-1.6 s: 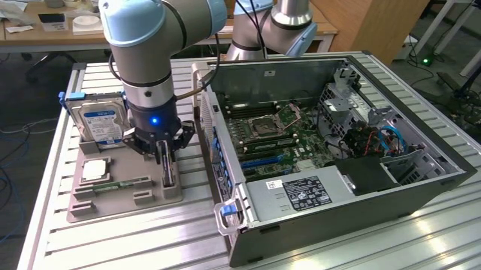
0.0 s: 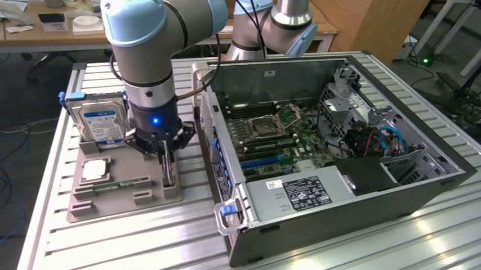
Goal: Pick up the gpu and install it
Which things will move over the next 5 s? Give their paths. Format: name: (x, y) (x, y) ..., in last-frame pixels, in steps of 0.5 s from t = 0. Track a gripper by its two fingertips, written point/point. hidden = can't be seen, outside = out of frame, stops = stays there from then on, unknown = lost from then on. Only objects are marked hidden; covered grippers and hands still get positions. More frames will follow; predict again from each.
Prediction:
graphics card: (166, 158) (166, 158) (166, 158) (166, 158) (165, 154) (164, 150) (162, 144) (161, 136) (159, 126) (158, 118) (156, 106)
gripper: (171, 160)/(162, 161) (171, 160)/(162, 161) (171, 160)/(162, 161) (171, 160)/(162, 161) (171, 158)/(162, 159) (170, 151)/(161, 153) (169, 144)/(159, 146) (168, 137)/(158, 138) (166, 129)/(157, 130) (165, 121)/(155, 122) (164, 112)/(153, 113)

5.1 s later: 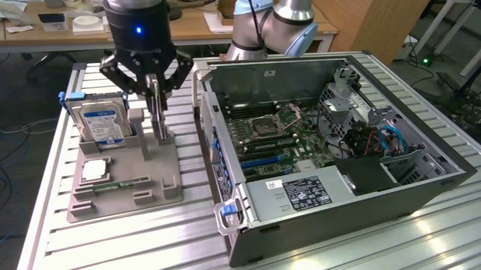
graphics card: (156, 104) (154, 94) (153, 87) (154, 86) (161, 85) (170, 84) (179, 83) (187, 82) (193, 82) (198, 81) (203, 81)
gripper: (164, 110)/(153, 111) (162, 100)/(151, 101) (161, 91)/(149, 92) (161, 91)/(149, 92) (166, 90)/(155, 91) (174, 90)/(162, 91) (182, 89)/(171, 90) (191, 88)/(181, 89) (197, 88)/(186, 89) (201, 88)/(190, 88) (206, 87)/(195, 88)

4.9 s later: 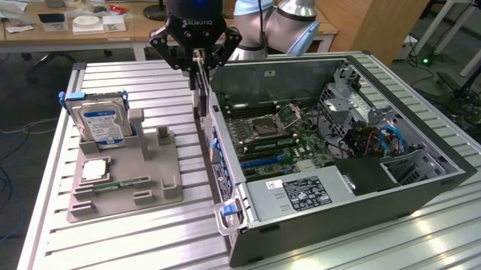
graphics card: (201, 81) (208, 80) (214, 80) (221, 79) (227, 79) (233, 79) (236, 78) (238, 78) (241, 78) (245, 78) (248, 77)
gripper: (205, 87)/(194, 88) (210, 87)/(200, 88) (216, 86)/(206, 87) (222, 86)/(212, 87) (228, 85)/(218, 86) (233, 85)/(223, 86) (236, 85)/(226, 86) (238, 85)/(228, 85) (241, 84)/(231, 85) (244, 84)/(234, 85) (247, 84)/(237, 85)

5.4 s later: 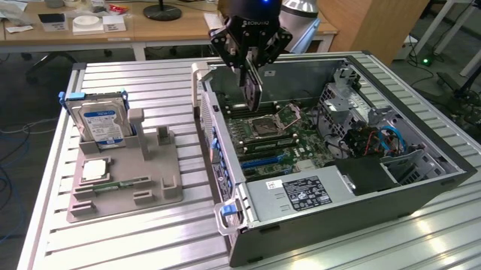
graphics card: (251, 77) (257, 77) (263, 76) (270, 76) (279, 75) (288, 74) (296, 74) (303, 73) (311, 73) (317, 72) (320, 71)
gripper: (250, 84)/(240, 85) (255, 84)/(245, 84) (260, 83)/(251, 84) (267, 83)/(258, 84) (275, 82)/(266, 83) (283, 82)/(274, 82) (290, 81)/(282, 82) (298, 81)/(289, 81) (306, 80)/(298, 81) (314, 80)/(306, 80) (317, 80)/(309, 80)

